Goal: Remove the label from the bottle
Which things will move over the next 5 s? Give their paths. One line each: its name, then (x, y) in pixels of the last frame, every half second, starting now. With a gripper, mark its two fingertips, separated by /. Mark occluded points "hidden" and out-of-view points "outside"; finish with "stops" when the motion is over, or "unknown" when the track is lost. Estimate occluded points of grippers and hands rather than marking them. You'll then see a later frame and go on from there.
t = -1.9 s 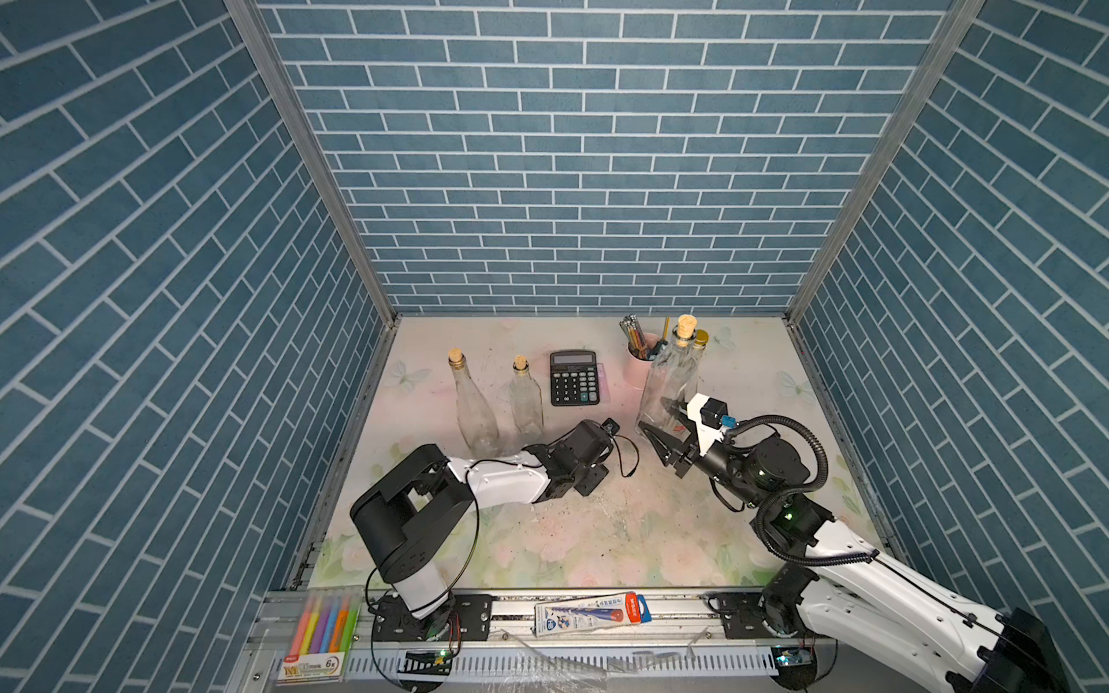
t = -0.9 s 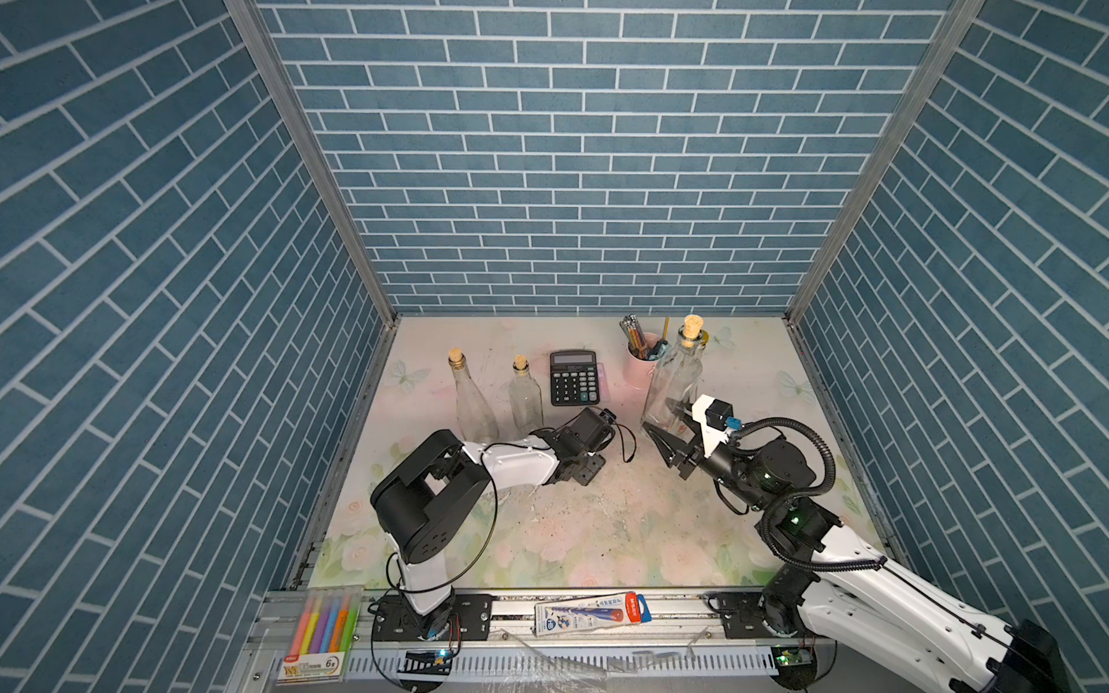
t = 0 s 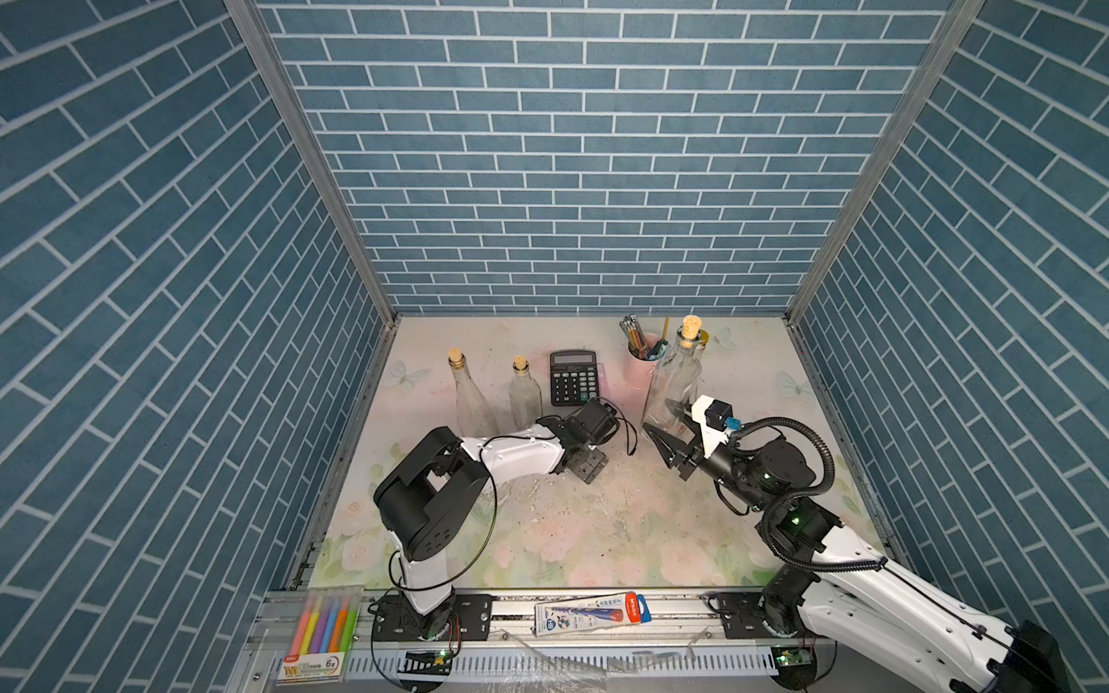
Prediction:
clear glass bottle with cork: (672, 381) (684, 383) (686, 383) (683, 383) (664, 381) (643, 364) (626, 366) (610, 367) (593, 398) (584, 422) (583, 427)
robot's left gripper: (566, 440)/(592, 463) (567, 437)/(594, 460) (566, 436)/(594, 458) (559, 430)/(595, 454) (545, 439)/(584, 457) (555, 436)/(592, 454) (558, 434)/(594, 452) (552, 430)/(590, 450) (551, 398)/(588, 428) (575, 380)/(594, 396) (589, 377)/(599, 385)
robot's right gripper: (645, 423)/(664, 402) (653, 422)/(672, 401) (654, 422)/(674, 401) (652, 424)/(671, 402) (640, 429)/(657, 409) (617, 422)/(630, 405) (593, 425)/(606, 406) (593, 431)/(608, 413) (590, 456)/(603, 435) (591, 487)/(599, 461) (590, 485)/(608, 446)

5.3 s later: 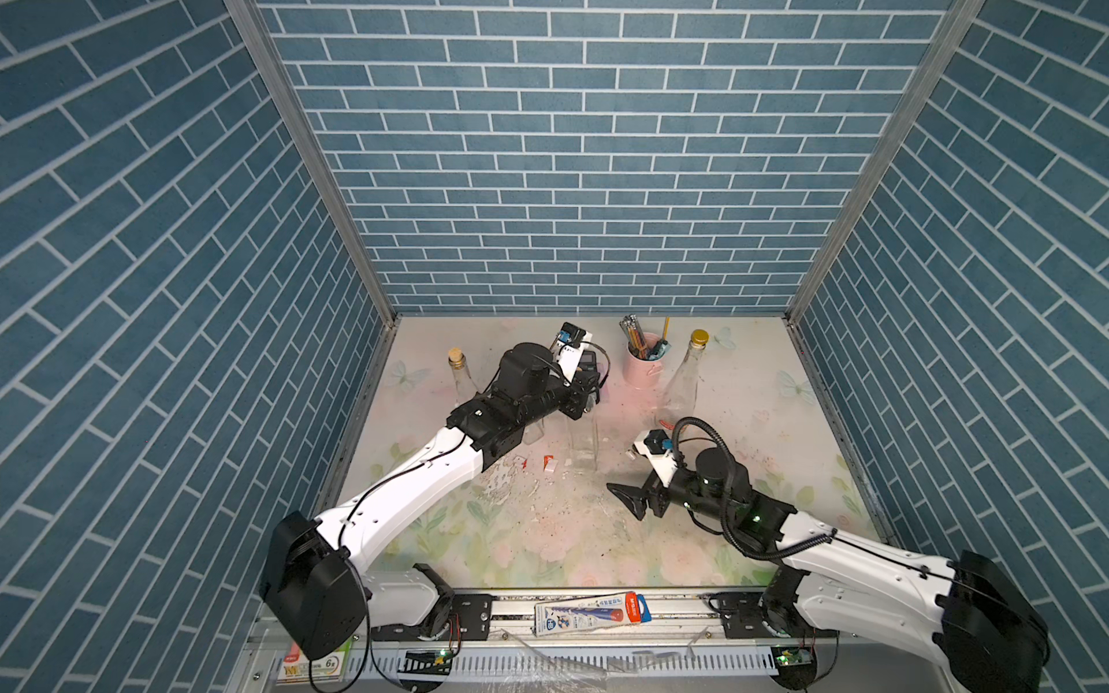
clear glass bottle with cork: (584, 426) (592, 406) stops
clear glass bottle with gold cap: (679, 393) (679, 393) (679, 393) (679, 393) (677, 393) (669, 401) (658, 419) (651, 434) (644, 444) (614, 431) (576, 400)
red sticker label: (669, 424) (669, 424) (669, 424) (669, 424) (667, 424) (661, 434) (650, 457) (641, 475) (636, 488) (621, 476) (600, 443)
robot's left gripper: (587, 369)/(598, 375) (607, 352)/(618, 359) (609, 347)/(631, 363) (603, 340)/(640, 369) (596, 336)/(633, 372) (613, 362)/(641, 409) (643, 370)/(663, 420) (680, 399)/(688, 439) (680, 406)/(687, 433) (630, 397)/(645, 419) (570, 349)/(595, 361)
robot's right gripper: (608, 485)/(633, 449) (656, 454)/(692, 437) (681, 401)/(722, 393) (669, 377)/(703, 367) (676, 349)/(695, 343) (669, 349)/(679, 343) (671, 361)/(677, 350) (670, 378)/(671, 364) (671, 384)/(673, 359) (682, 404)/(699, 356) (626, 428)/(642, 397)

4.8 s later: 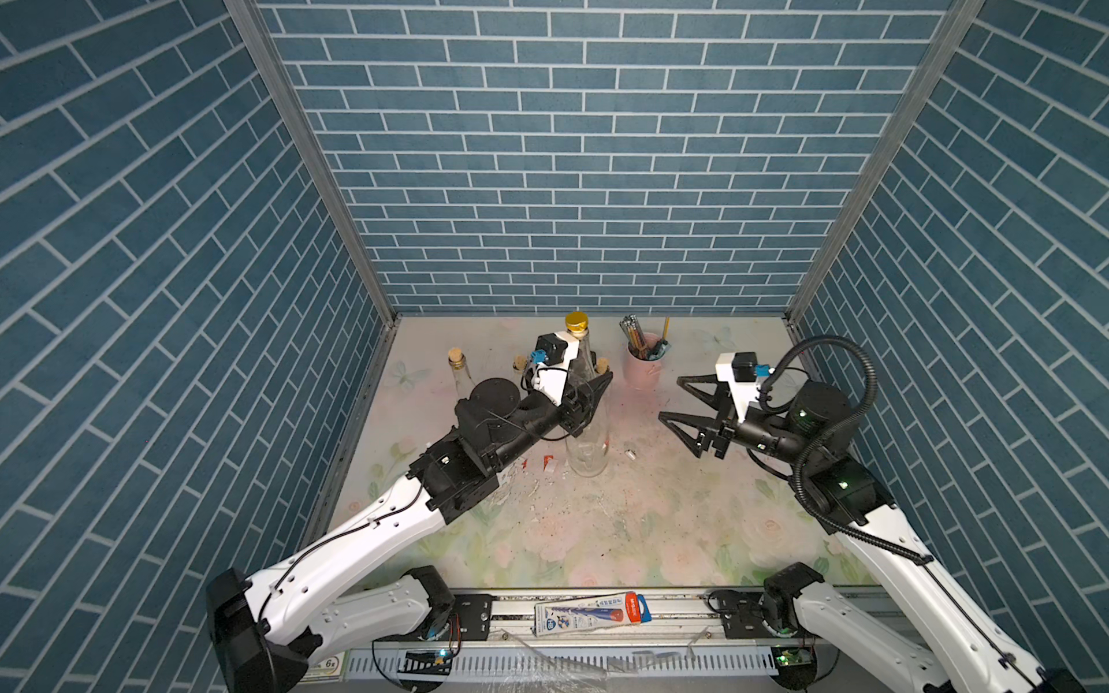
clear glass bottle with gold cap: (584, 404) (563, 393) (563, 392) (561, 392) (563, 395) (562, 395) (559, 393) (559, 392) (560, 393) (556, 395) (546, 395)
red sticker label: (605, 449) (593, 435) (589, 433) (586, 433) (587, 436) (586, 435) (583, 431) (580, 432) stops
robot's left gripper: (588, 358)/(610, 373) (560, 346)/(585, 356) (559, 345)/(585, 355) (561, 347)/(586, 359) (567, 350)/(591, 364) (563, 347)/(588, 360) (561, 347)/(586, 361) (563, 347)/(587, 361) (565, 346)/(589, 360) (560, 348)/(585, 361) (543, 347)/(568, 358)
robot's right gripper: (660, 414)/(676, 382) (600, 428)/(618, 398) (585, 436)/(602, 405) (585, 434)/(604, 405) (594, 433)/(616, 404) (590, 448)/(603, 416) (580, 439)/(588, 424) (580, 436)/(584, 429) (579, 431)/(579, 430) (573, 438)/(580, 423) (569, 435)/(578, 420)

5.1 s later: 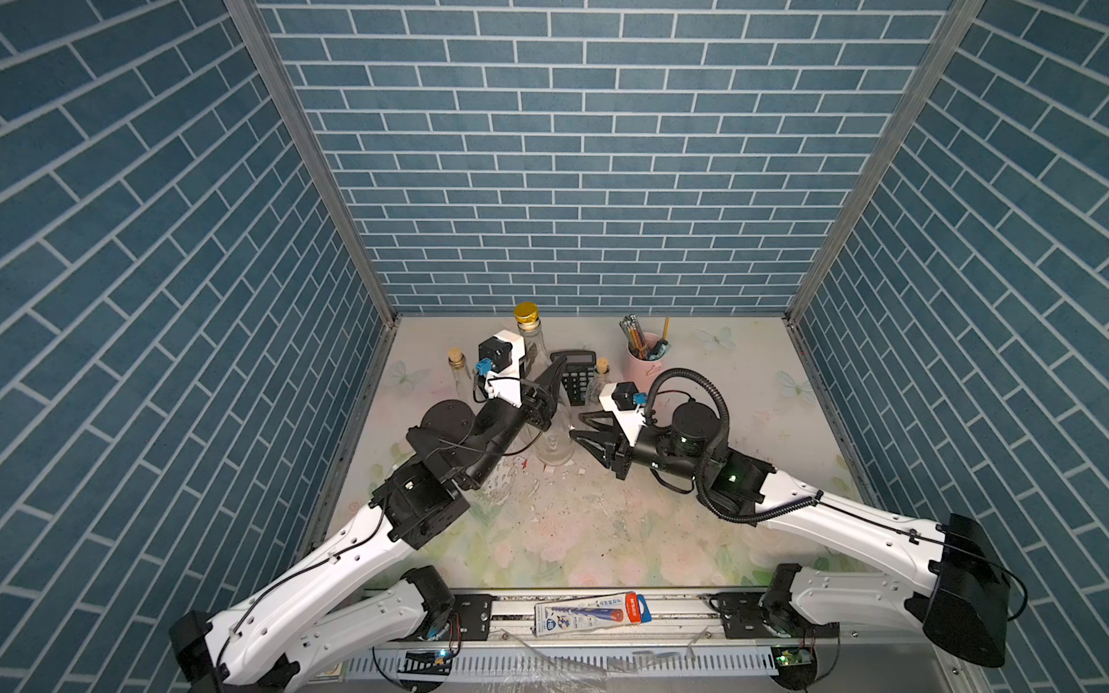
clear glass bottle with gold cap: (544, 395) (542, 393) (539, 392) (542, 396) (548, 408) (554, 423) (550, 418) (543, 412) (537, 408) (539, 408) (547, 413)
red sticker label: (572, 431) (569, 429) (566, 427) (566, 430) (569, 441) (570, 459) (571, 453) stops
robot's left gripper: (539, 346)/(565, 356) (532, 344)/(558, 353) (531, 344)/(558, 353) (538, 348)/(564, 358) (553, 360)/(576, 375) (564, 375)/(585, 393) (554, 367)/(576, 383) (541, 361)/(564, 373) (531, 357)/(554, 365) (531, 356)/(554, 364) (550, 367)/(571, 380)
robot's right gripper: (570, 434)/(578, 419) (565, 435)/(574, 419) (561, 434)/(565, 427) (564, 432)/(565, 431) (574, 439)/(575, 438) (582, 434)/(582, 434) (572, 467)/(583, 441) (566, 454)/(575, 438) (564, 453)/(572, 439) (567, 447)/(568, 446) (571, 448)/(572, 447)

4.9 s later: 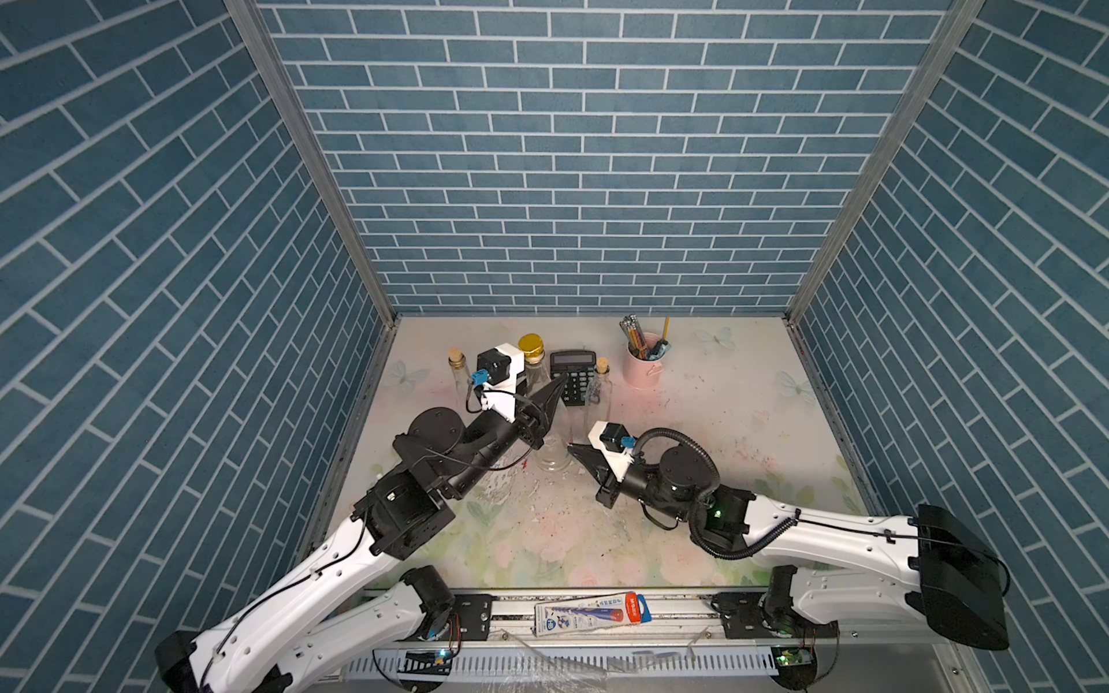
clear glass bottle with gold cap: (546, 412) (553, 414) (560, 417) (556, 435) (553, 421) (548, 424) (546, 424) (545, 423) (543, 421) (540, 413) (544, 411)
red sticker label: (570, 445) (577, 445) (583, 447) (574, 471) (580, 456) (574, 461) (573, 458) (572, 456) (571, 452) (569, 444) (574, 439)
robot's left gripper: (545, 364)/(567, 376) (556, 366)/(575, 381) (567, 368)/(584, 383) (572, 379)/(587, 395) (555, 367)/(572, 379) (550, 360)/(568, 370) (549, 359)/(566, 368) stops
robot's right gripper: (570, 447)/(570, 446) (578, 445)/(579, 444) (587, 447)/(587, 446) (599, 434)/(599, 433) (583, 468)/(595, 446) (576, 462)/(585, 444) (570, 468)/(580, 448) (567, 468)/(576, 448) (570, 458)/(574, 450) (569, 447)/(569, 447) (575, 440)/(576, 439)

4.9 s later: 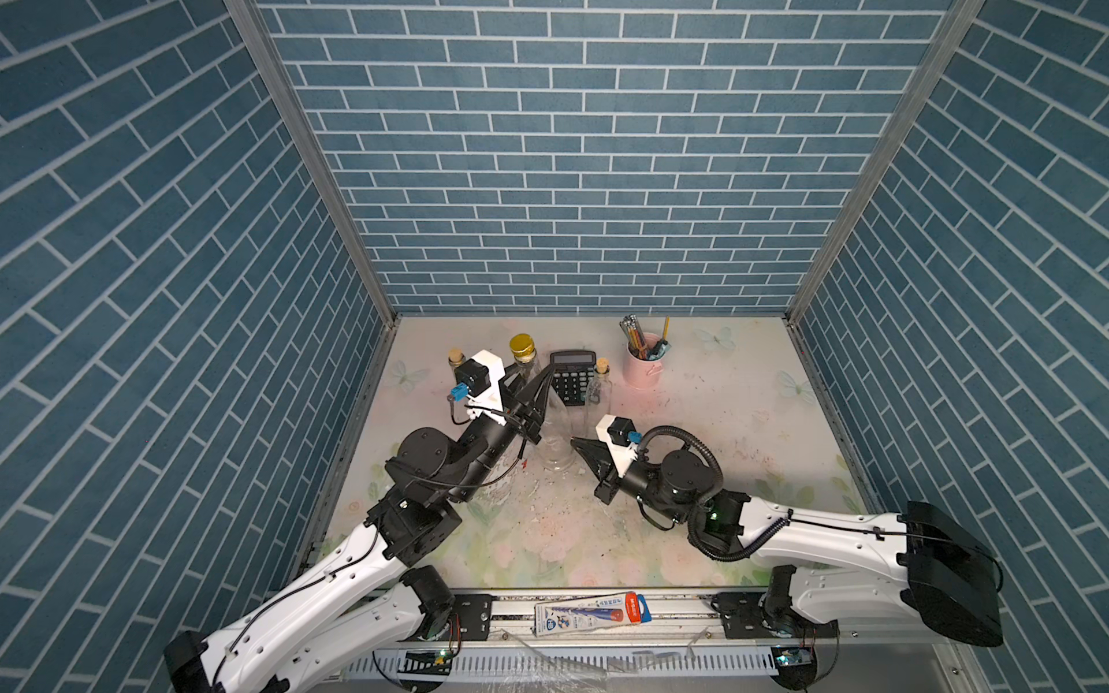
clear glass bottle with gold cap: (542, 411) (553, 411) (560, 413) (564, 414) (568, 416) (573, 422) (578, 427) (581, 430) (586, 435) (589, 444) (593, 450)
red sticker label: (572, 440) (581, 435) (587, 431) (591, 429) (599, 426) (607, 427) (612, 428) (615, 430) (617, 434) (617, 441) (615, 447)
robot's left gripper: (537, 357)/(554, 366) (552, 366)/(568, 378) (564, 370)/(579, 385) (568, 373)/(582, 389) (576, 378)/(589, 395) (581, 386)/(592, 403) (587, 390)/(597, 408) (594, 394)/(603, 413) (601, 400)/(609, 421) (611, 409)/(617, 430) (617, 415)/(621, 436)
robot's right gripper: (573, 440)/(574, 440) (583, 435)/(583, 435) (590, 431)/(590, 431) (592, 430)/(593, 430) (599, 427)/(600, 427) (610, 428)/(611, 428) (613, 429)/(614, 429) (616, 431)/(617, 431) (620, 434)/(621, 433) (620, 440)/(620, 440) (616, 447)/(617, 447)

